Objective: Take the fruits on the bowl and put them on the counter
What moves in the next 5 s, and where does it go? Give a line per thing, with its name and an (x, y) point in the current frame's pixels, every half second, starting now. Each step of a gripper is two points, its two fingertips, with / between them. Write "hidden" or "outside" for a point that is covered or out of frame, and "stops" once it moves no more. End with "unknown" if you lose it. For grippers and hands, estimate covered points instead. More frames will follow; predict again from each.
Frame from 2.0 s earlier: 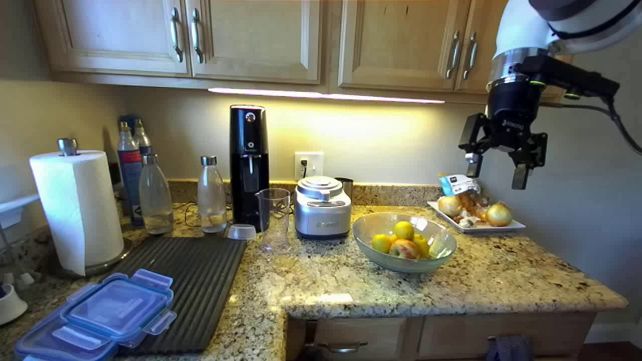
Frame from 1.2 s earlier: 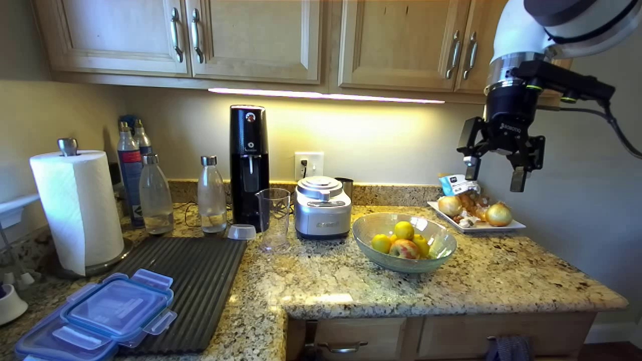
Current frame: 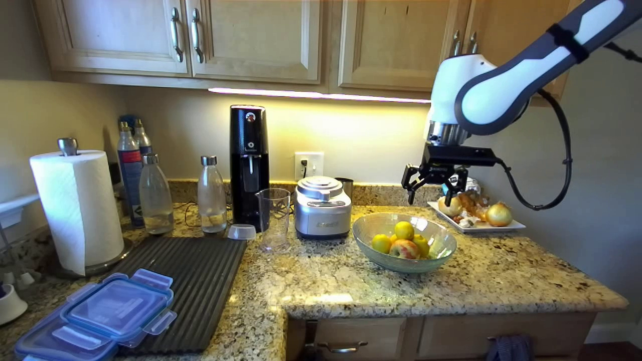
yellow lemon: (403, 232) (403, 232) (403, 232) (403, 232) (403, 232) (403, 232) (404, 231) (403, 226) (407, 213) (425, 200) (453, 207)
gripper: (445, 204)/(412, 202) (442, 205)/(409, 203) (441, 213)/(409, 212) (428, 222)/(400, 223) (420, 223)/(396, 228) (415, 228)/(392, 234) (411, 230)/(394, 235) (407, 230)/(394, 234) (409, 214)/(396, 217) (430, 199)/(417, 201) (459, 207)/(444, 209)

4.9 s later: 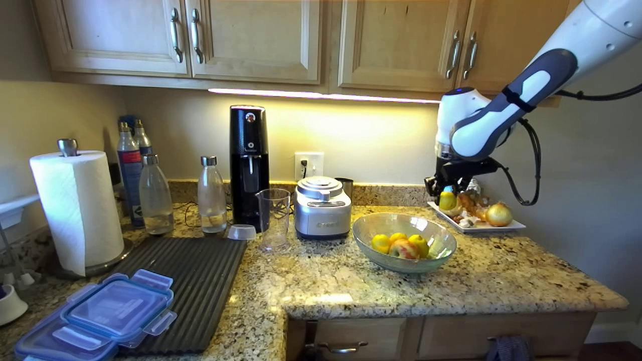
yellow lemon: (446, 201) (470, 226) (474, 241) (476, 256) stops
gripper: (452, 201)/(437, 204) (477, 227)/(461, 230) (485, 252)/(468, 253) (487, 254)/(465, 254) (486, 238)/(456, 238) (476, 206)/(447, 207) (455, 194)/(427, 195) (426, 202)/(399, 203) (406, 216)/(382, 220) (399, 225)/(380, 235) (390, 232)/(376, 244)

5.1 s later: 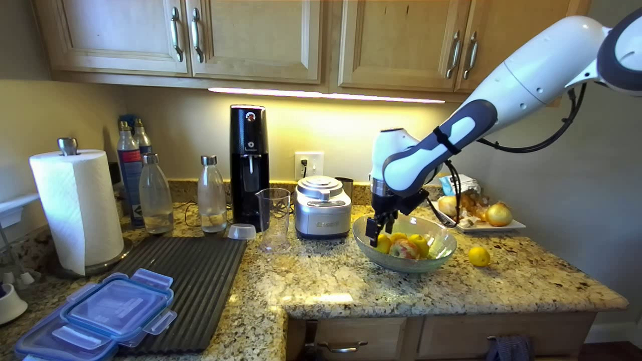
yellow lemon: (381, 244) (380, 244) (382, 241) (384, 232) (392, 207) (412, 197) (446, 209) (479, 222) (500, 238) stops
gripper: (388, 233)/(375, 246) (386, 240)/(374, 251) (384, 243)/(376, 251) (387, 230)/(378, 237) (393, 204)/(384, 210) (416, 192)/(406, 198) (453, 200)/(440, 206) (486, 219)/(471, 224) (507, 236)/(490, 239) stops

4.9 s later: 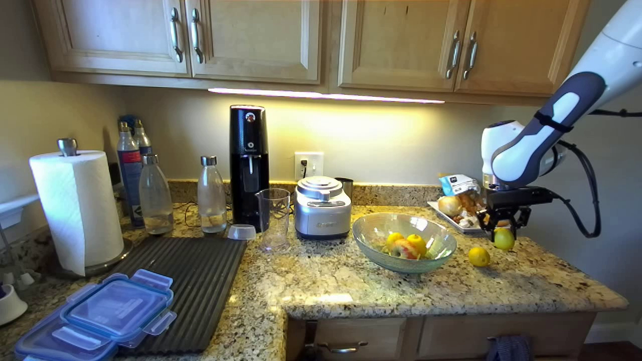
gripper: (512, 238)/(493, 240) (515, 241)/(497, 243) (512, 249)/(494, 250) (513, 245)/(486, 246) (514, 230)/(485, 231) (499, 214)/(471, 216) (471, 210)/(446, 214) (448, 208)/(426, 215) (432, 216)/(418, 227) (426, 223)/(425, 238) (418, 232)/(424, 248)

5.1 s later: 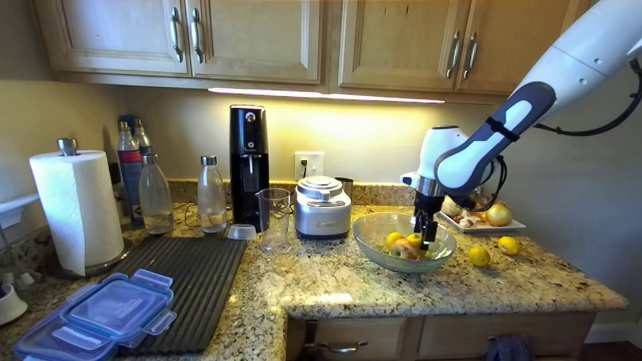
yellow lemon: (414, 245) (415, 244) (418, 240) (421, 236) (429, 218) (445, 201) (475, 201) (494, 215) (504, 237) (505, 247) (501, 250)
gripper: (417, 233)/(424, 249) (416, 241)/(423, 252) (416, 241)/(422, 252) (421, 235)/(426, 246) (433, 216)/(433, 226) (451, 197)/(447, 205) (483, 196)/(472, 203) (515, 217)/(499, 222) (518, 239)/(499, 242) (516, 252)/(497, 254) (513, 248)/(489, 250)

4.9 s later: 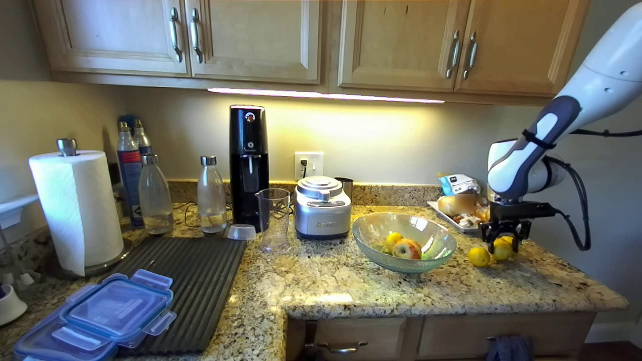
gripper: (514, 251)/(493, 253) (509, 235)/(482, 238) (491, 216)/(465, 220) (462, 204)/(436, 209) (441, 209)/(412, 212) (426, 219)/(397, 223) (420, 223)/(391, 225) (409, 235)/(383, 234) (408, 241)/(382, 240) (404, 247)/(383, 246) (400, 246)/(385, 246)

